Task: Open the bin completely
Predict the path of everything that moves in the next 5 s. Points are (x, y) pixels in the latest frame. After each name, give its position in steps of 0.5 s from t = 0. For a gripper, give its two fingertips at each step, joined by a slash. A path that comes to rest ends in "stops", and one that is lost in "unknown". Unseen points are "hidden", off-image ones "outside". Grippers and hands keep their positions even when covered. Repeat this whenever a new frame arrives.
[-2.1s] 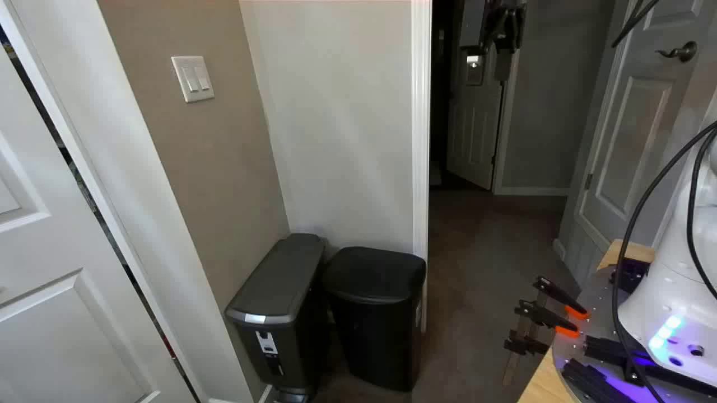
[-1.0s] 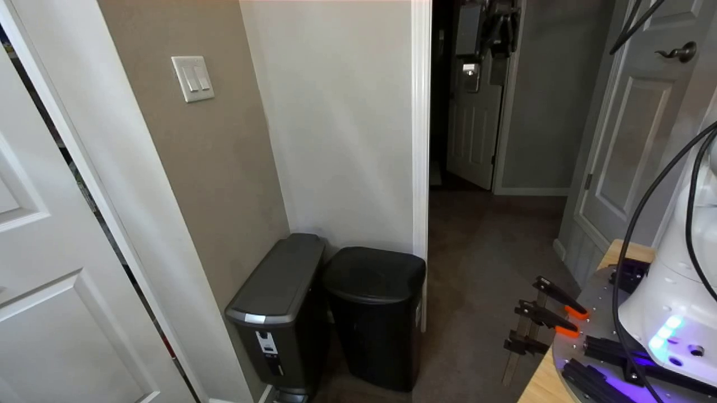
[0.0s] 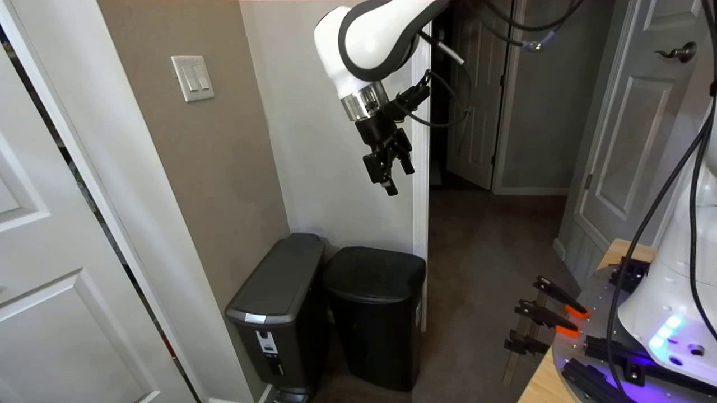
gripper: (410, 174)/(393, 194) (389, 203)/(374, 223) (385, 206)/(369, 225) (381, 214)/(366, 233) (389, 261)/(377, 281) (384, 264)/(374, 286) (374, 262)/(360, 283) (374, 264)/(360, 284) (373, 266)/(360, 286) (367, 275)/(357, 298) (370, 279)/(362, 303)

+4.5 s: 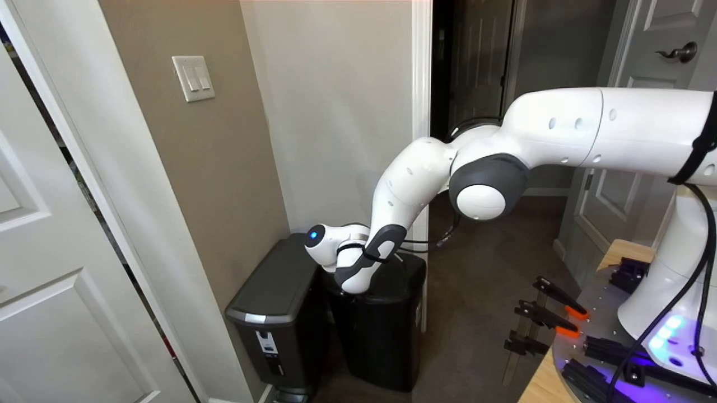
gripper: (367, 276)/(357, 299) (370, 279)/(362, 302) (370, 278)/(362, 302) (363, 281)/(356, 305) (366, 282)/(361, 307) (375, 280)/(373, 305) (376, 277)/(373, 302) (379, 267)/(374, 291) (380, 261)/(375, 285) (380, 249)/(373, 273) (381, 234)/(373, 258)

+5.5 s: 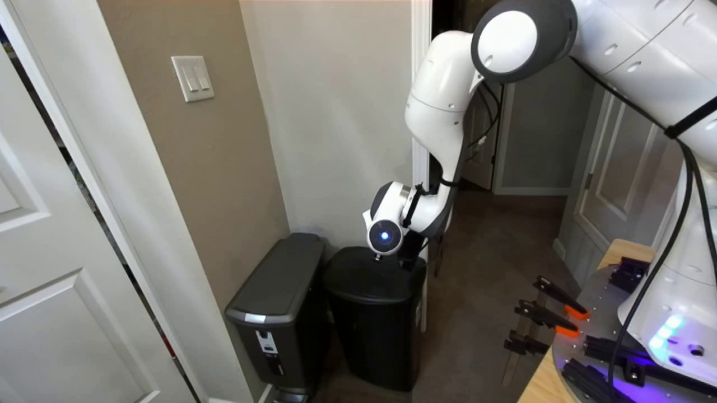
gripper: (389, 229)/(379, 252) (388, 247)/(378, 271) (384, 270)/(376, 293) (380, 286)/(374, 311) (379, 285)/(375, 309) (375, 279)/(371, 303) (376, 268)/(370, 293) (383, 257)/(377, 282) (379, 272)/(372, 296) (384, 290)/(379, 315) (382, 290)/(381, 316)

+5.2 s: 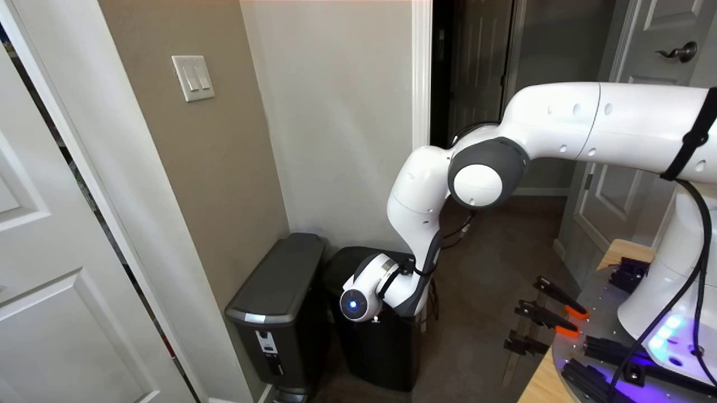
black bin lid: (374, 273) (373, 267) (372, 260) (373, 251) (374, 242) (375, 237) (376, 234) (377, 231) (378, 229) (380, 227) (382, 224)
gripper: (382, 286)/(382, 312) (387, 267)/(384, 291) (392, 249)/(386, 274) (404, 236)/(395, 259) (416, 225)/(403, 245) (420, 218)/(404, 235) (425, 215)/(406, 229) (429, 212)/(410, 224) (428, 209)/(408, 219) (421, 200)/(401, 209) (428, 196)/(408, 205)

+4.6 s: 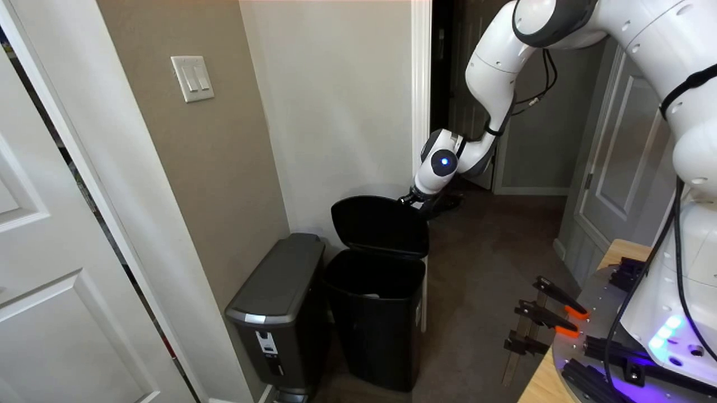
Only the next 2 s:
gripper: (421, 198)/(401, 207) (429, 196)/(409, 205) (430, 197)/(410, 206) (415, 218)/(394, 226) (405, 239)/(383, 247)

